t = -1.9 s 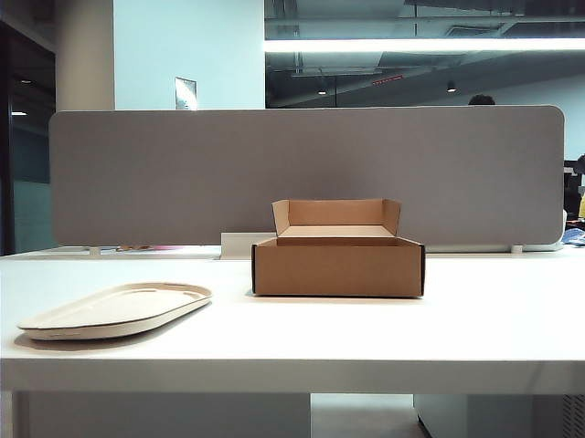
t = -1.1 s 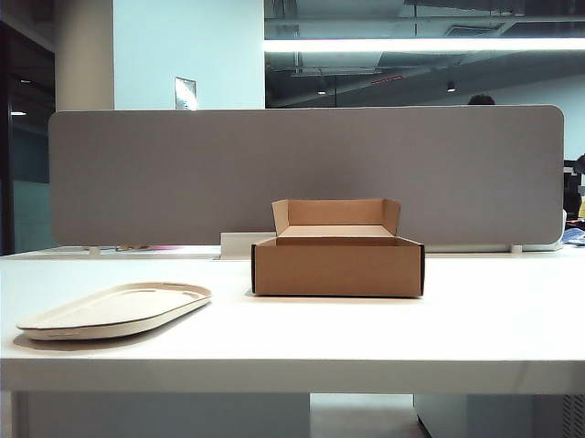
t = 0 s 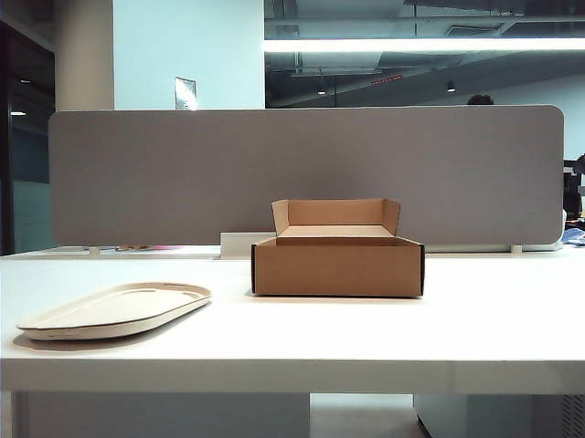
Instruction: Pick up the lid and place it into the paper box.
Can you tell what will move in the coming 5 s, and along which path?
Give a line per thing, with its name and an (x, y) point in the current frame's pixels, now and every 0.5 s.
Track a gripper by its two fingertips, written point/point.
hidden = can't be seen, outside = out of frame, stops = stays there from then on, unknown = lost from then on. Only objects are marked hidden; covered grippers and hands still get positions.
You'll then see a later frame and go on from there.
cream oval lid: (117, 310) (117, 310) (120, 311) (128, 312) (127, 309) (127, 306) (127, 306) (146, 306) (144, 302) (158, 302) (162, 302)
robot's left gripper: outside (59, 228)/(65, 226) (72, 313)/(99, 302) (98, 311)/(102, 309) (86, 259)/(89, 258) (85, 212)/(100, 208) (49, 306)/(93, 295) (100, 317)/(118, 309) (108, 313)/(113, 311) (95, 270)/(98, 269) (102, 259)/(105, 258)

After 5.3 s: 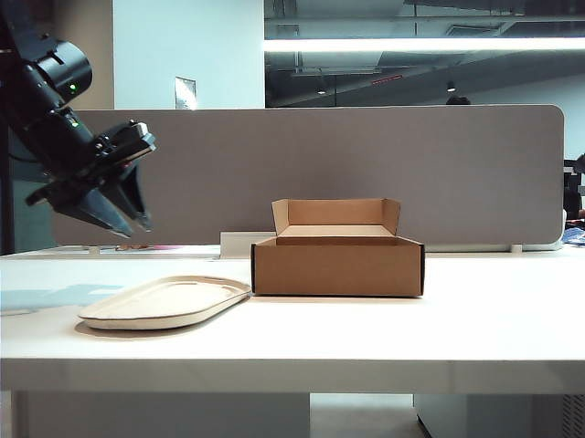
cream oval lid: (165, 302) (165, 302) (165, 302) (173, 302) (186, 298) (167, 276) (180, 225) (251, 190) (320, 177) (350, 208) (355, 240)
brown cardboard box: (337, 251) (337, 251) (337, 251) (341, 251) (349, 251) stops
robot's left gripper: (130, 236)/(148, 229) (155, 279)/(173, 269) (160, 285)/(176, 277) (172, 291)/(177, 288) (174, 290)/(176, 288) (149, 251)/(152, 250) (163, 205)/(165, 203) (217, 153)/(219, 151) (276, 147)/(278, 146) (303, 164)/(306, 163) (298, 197)/(318, 193)

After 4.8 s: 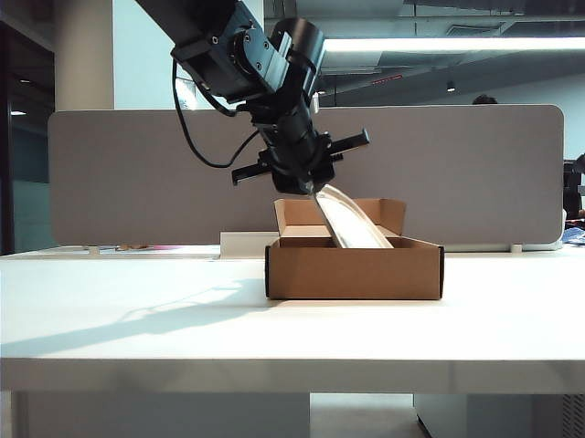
cream oval lid: (357, 234) (350, 251) (347, 258) stops
robot's left gripper: (310, 191)/(314, 191) (294, 186)/(319, 182) (237, 89)/(249, 89) (160, 98)/(169, 99) (92, 98)/(103, 98) (9, 119)/(13, 119) outside outside outside outside outside

